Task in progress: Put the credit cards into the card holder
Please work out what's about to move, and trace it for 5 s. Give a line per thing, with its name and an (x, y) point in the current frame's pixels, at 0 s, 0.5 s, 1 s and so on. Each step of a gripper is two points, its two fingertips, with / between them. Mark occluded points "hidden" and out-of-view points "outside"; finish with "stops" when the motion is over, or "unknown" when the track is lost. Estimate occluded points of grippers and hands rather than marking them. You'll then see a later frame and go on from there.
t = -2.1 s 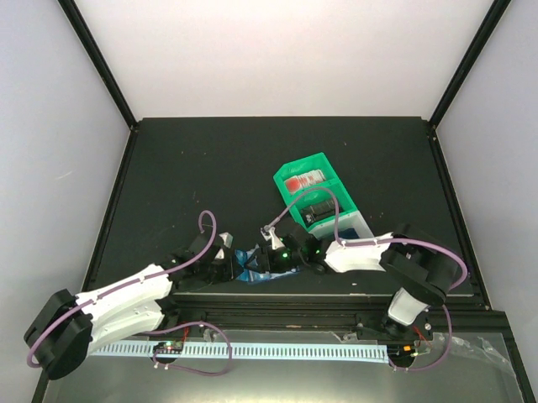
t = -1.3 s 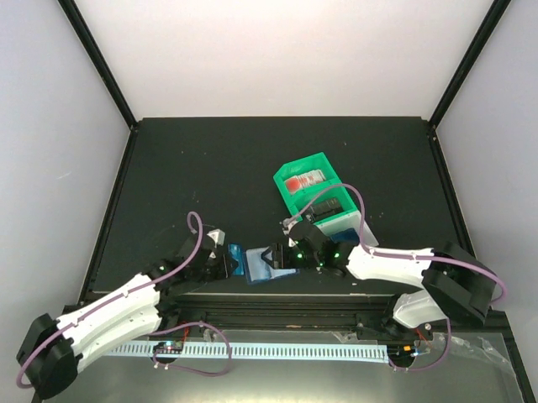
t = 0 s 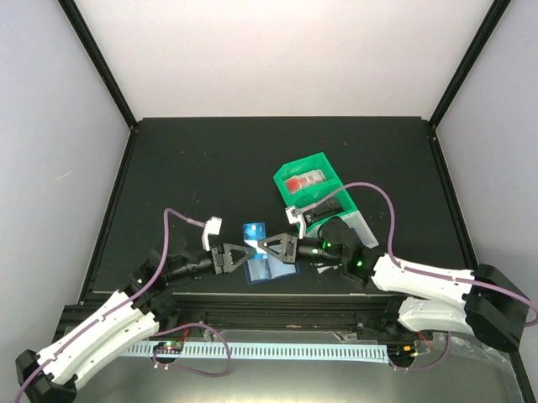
blue card holder: (272, 263) (272, 263) (267, 261) (263, 259) (263, 259) stops
blue credit card: (255, 241) (276, 260) (271, 261) (265, 259) (265, 258) (270, 255) (265, 255) (264, 255) (264, 255) (262, 258) (254, 259)
robot's left gripper: (248, 251)/(254, 251) (237, 266)/(250, 263) (239, 273)/(245, 272) (239, 274)/(242, 273) (239, 273)/(241, 273) stops
robot's right gripper: (258, 243)/(258, 243) (277, 263)/(278, 263) (273, 262)/(273, 262) (268, 259)/(268, 259) (267, 259)/(267, 259) (272, 255)/(272, 255) (265, 256)/(265, 256) (261, 254)/(261, 254) (266, 255)/(266, 255) (264, 259)/(264, 259) (257, 259)/(258, 259)

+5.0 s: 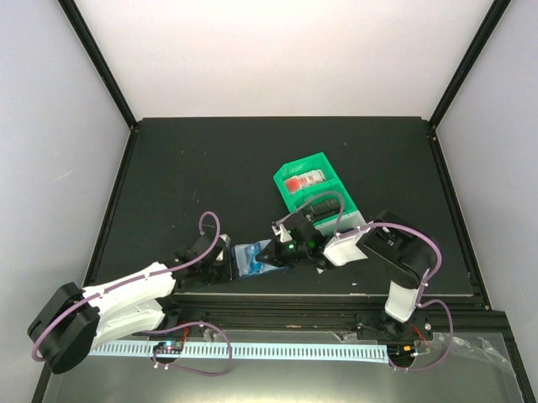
robot's right gripper: (256, 259)/(257, 259) (250, 259)/(254, 261) (252, 256)/(262, 259) (248, 257)/(267, 257) (257, 253)/(277, 253) (254, 255)/(272, 253) (247, 257)/(264, 256) (246, 255)/(263, 255) (256, 265)/(269, 259) (256, 275)/(267, 262) (259, 268)/(269, 256)

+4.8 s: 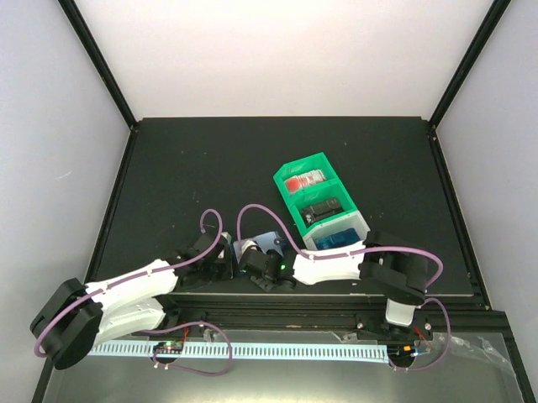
blue card holder: (258, 252) (258, 251) (256, 252) (256, 252) (256, 252) (256, 252) (256, 252) (256, 251) (254, 249) (253, 246) (251, 242)
blue credit card: (251, 256) (250, 255) (251, 254) (251, 254) (248, 253) (246, 253) (244, 254) (244, 253) (243, 252) stops
robot's right gripper: (257, 273)/(267, 260) (253, 264)/(264, 253) (260, 252)/(273, 246) (261, 255)/(270, 253) (256, 258)/(262, 257) (256, 256)/(266, 254) (256, 251)/(262, 250) (253, 252)/(260, 250) (250, 250)/(255, 249) (246, 248)/(253, 248) (238, 243)/(245, 242)

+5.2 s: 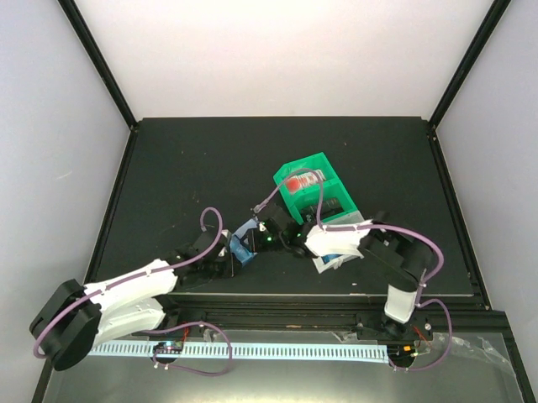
robot's left gripper: (234, 266)/(241, 265) (226, 255)/(245, 255) (218, 242)/(246, 244) (217, 236)/(246, 238) stops
robot's right gripper: (241, 241)/(250, 240) (269, 220)/(286, 218) (310, 222)/(336, 221) (326, 222)/(352, 220) (329, 232)/(339, 231) (327, 246)/(337, 245) (326, 244)/(334, 243) (321, 246)/(326, 246) (316, 249)/(322, 249) (313, 252)/(321, 252) (312, 249)/(317, 249)

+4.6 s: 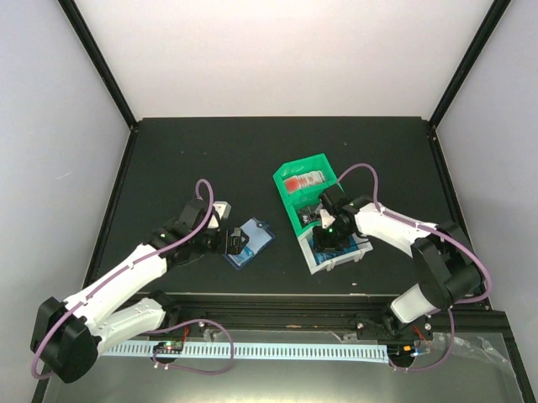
blue credit card: (334, 244) (334, 244) (334, 244) (334, 244) (334, 244) (334, 244) (333, 244) (331, 244) (330, 243) (326, 244) (299, 235)
robot's right gripper: (313, 251)/(319, 251) (313, 249)/(317, 249) (304, 250)/(314, 250) (302, 253)/(315, 253) (298, 253)/(312, 251) (303, 253)/(314, 252) (298, 254)/(312, 252) (300, 253)/(309, 252) (304, 253)/(308, 252) (307, 250)/(308, 250) (308, 226)/(309, 226)

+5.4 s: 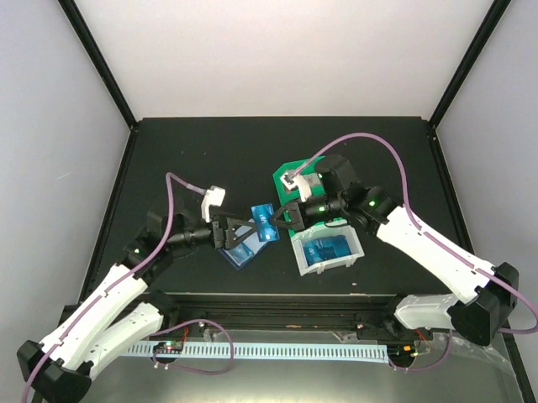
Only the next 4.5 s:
blue credit card: (265, 222) (257, 222) (235, 227) (231, 241) (234, 243) stops
green and white card bin: (316, 216) (316, 216) (316, 216) (316, 216) (319, 214) (312, 214) (300, 215) (313, 213) (320, 212) (321, 212)
robot's left gripper: (245, 220)/(257, 226) (252, 220)/(253, 220) (232, 228)/(232, 227) (226, 241)/(227, 241) (230, 239)/(231, 239) stops
robot's right gripper: (270, 221)/(270, 221) (264, 221)/(264, 220) (266, 227)/(279, 223) (262, 235)/(279, 233) (278, 224)/(296, 222) (262, 217)/(279, 215) (253, 213)/(269, 211) (274, 210)/(293, 207) (258, 225)/(276, 223) (262, 227)/(281, 225)

